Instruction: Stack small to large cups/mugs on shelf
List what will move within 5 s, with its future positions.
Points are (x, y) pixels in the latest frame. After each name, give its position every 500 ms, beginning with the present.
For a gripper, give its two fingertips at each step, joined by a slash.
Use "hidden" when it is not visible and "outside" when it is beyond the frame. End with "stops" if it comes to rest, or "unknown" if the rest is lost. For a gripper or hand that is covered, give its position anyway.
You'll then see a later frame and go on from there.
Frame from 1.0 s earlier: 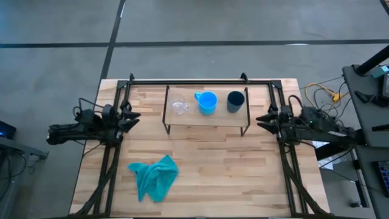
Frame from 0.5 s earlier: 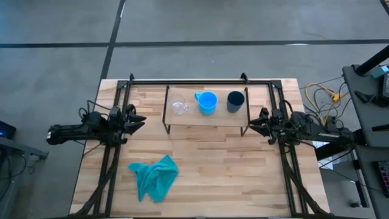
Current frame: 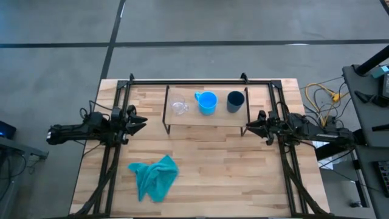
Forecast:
robot's left gripper: (149, 121)/(148, 125) (153, 126)/(153, 129) (154, 126)/(153, 129) (156, 128)/(156, 131) stops

